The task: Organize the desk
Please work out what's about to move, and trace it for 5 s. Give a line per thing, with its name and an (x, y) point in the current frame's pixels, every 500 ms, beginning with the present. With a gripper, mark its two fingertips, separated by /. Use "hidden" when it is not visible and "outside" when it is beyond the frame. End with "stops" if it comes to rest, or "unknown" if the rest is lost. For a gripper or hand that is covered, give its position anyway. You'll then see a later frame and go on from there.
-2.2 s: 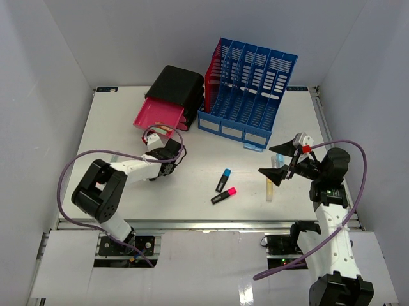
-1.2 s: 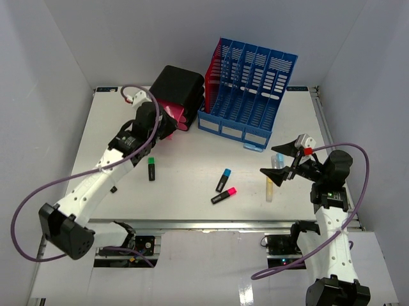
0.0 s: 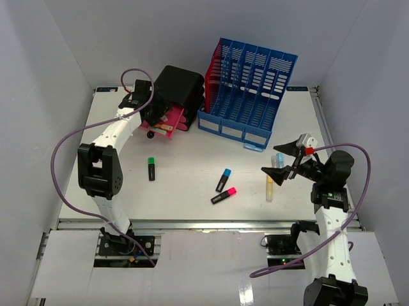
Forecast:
robot's left gripper: (160, 119)/(170, 109) (131, 130)/(143, 118) (119, 167)/(130, 153) (143, 168)/(153, 158) (145, 167)/(155, 162) stops
robot's right gripper: (262, 166)/(273, 147) (262, 168)/(274, 147) (262, 170)/(272, 149) (263, 171)/(270, 151) (275, 166)/(289, 158) (268, 163)/(280, 153) (245, 156)/(249, 139) (246, 155)/(252, 141) (244, 158)/(249, 147) (244, 162)/(249, 148) (248, 159)/(251, 153)

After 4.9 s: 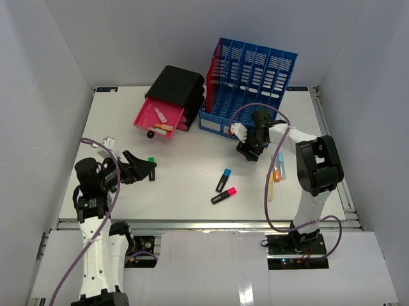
pale pink correction tape: (160, 115) (160, 115) (160, 115) hidden (160, 115) hidden (160, 115) (160, 115) (161, 110) (165, 103) hidden
light blue correction tape: hidden (234, 150) (196, 129) hidden hidden (162, 128) (162, 129) (162, 128) (164, 122) (168, 114) hidden
pink drawer with black knob: (158, 117) (158, 117) (158, 117) (158, 117) (158, 117) (158, 117) (158, 117) (159, 116) (161, 112) (166, 105) (169, 101)
robot's left gripper: (143, 166)/(155, 163) (142, 166)/(155, 163) (132, 167)/(146, 159) (132, 167)/(145, 159) (133, 168)/(146, 159) (143, 166)/(148, 161) (158, 153)/(158, 153) (150, 143)/(155, 136) (150, 140)/(160, 129) (153, 123)/(163, 111) (159, 115)/(169, 103)
robot's right gripper: (248, 160)/(252, 149) (245, 164)/(246, 160) (179, 117)/(179, 112) (162, 114)/(164, 109) (165, 109)/(171, 100) (172, 116)/(180, 98) (232, 172)/(232, 168) (246, 168)/(246, 164) (249, 167)/(250, 163) stops

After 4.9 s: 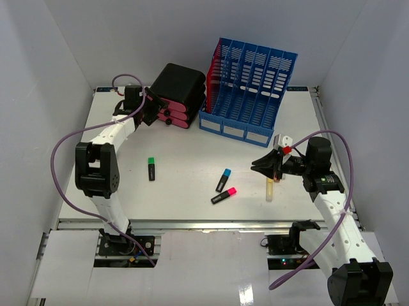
robot's left gripper: (158, 116)/(167, 103) (160, 112)/(170, 100) (158, 112)/(167, 100) (152, 114)/(157, 107) (159, 120)/(163, 113) (158, 115)/(164, 105) (162, 122)/(166, 116) (167, 116)/(169, 110) (168, 118)/(171, 111) (168, 116)/(170, 112) (164, 125)/(165, 121)

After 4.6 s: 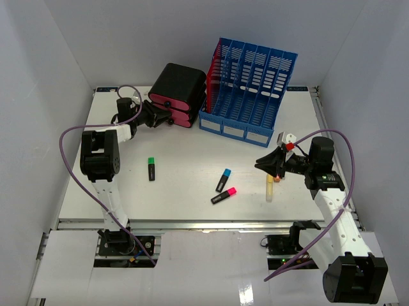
pink drawer with black knob: (171, 112) (169, 115) (167, 119) stops
green-capped black highlighter: (151, 169) (151, 169) (151, 169) (151, 169) (151, 169) (151, 169) (151, 169) (151, 169) (152, 169) (156, 167) (163, 140)
robot's left gripper: (168, 117)/(169, 113) (162, 129)/(164, 125) (158, 136)/(162, 128) (156, 138)/(163, 129) (144, 148)/(155, 139) (142, 168)/(155, 156) (142, 175)/(159, 167) (145, 170)/(157, 166) (146, 169)/(154, 167) (156, 169)/(161, 166) (164, 128)/(166, 124)
robot's right gripper: (254, 164)/(256, 161) (254, 165)/(255, 161) (255, 165)/(256, 161) (256, 166)/(257, 162) (257, 170)/(259, 163) (260, 166)/(265, 159) stops

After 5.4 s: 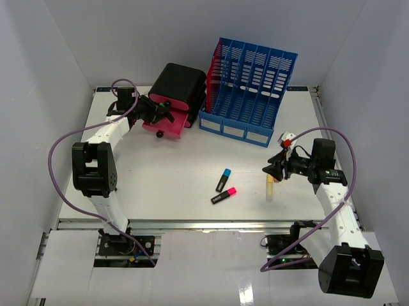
green-capped black highlighter: (167, 113) (169, 116) (173, 122) stops
blue-capped black highlighter: (223, 180) (223, 180) (223, 180) (223, 180) (223, 180) (223, 180) (223, 178) (216, 166) (213, 174) stops
robot's left gripper: (166, 114)/(169, 109) (164, 117)/(168, 108) (162, 118)/(170, 105) (156, 142)/(167, 137) (156, 169)/(167, 168) (158, 176)/(168, 173) (166, 185)/(171, 180) (174, 183)/(178, 177) (194, 180)/(198, 175) (205, 182)/(209, 179) (207, 184)/(210, 182)
robot's right gripper: (262, 169)/(267, 161) (262, 169)/(267, 161) (259, 185)/(262, 170) (243, 193)/(234, 178) (228, 182)/(219, 172) (229, 185)/(220, 176) (227, 182)/(223, 178) (218, 169)/(217, 163) (216, 173)/(214, 167) (214, 178)/(212, 171) (212, 178)/(210, 172)

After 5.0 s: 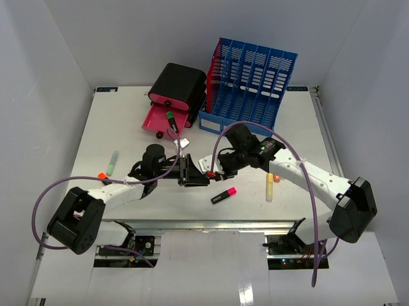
blue-capped black highlighter: (212, 177) (212, 177) hidden hidden (154, 118) (155, 119) (156, 120) (160, 124) stops
robot's left gripper: (208, 184)/(210, 182) (208, 184)/(209, 184) (206, 183)/(207, 183) (175, 145)/(176, 144) (161, 123)/(163, 121) (160, 117)/(162, 115) (159, 124)/(166, 112) (157, 113)/(166, 100) (174, 131)/(185, 127) (211, 182)/(222, 195) (219, 185)/(227, 198)
robot's right gripper: (212, 178)/(210, 172) (212, 180)/(209, 173) (216, 184)/(209, 164) (241, 171)/(244, 147) (249, 182)/(255, 160) (251, 181)/(257, 159) (252, 181)/(258, 159) (252, 184)/(257, 162) (252, 194)/(254, 171) (253, 192)/(255, 169) (255, 189)/(259, 167)

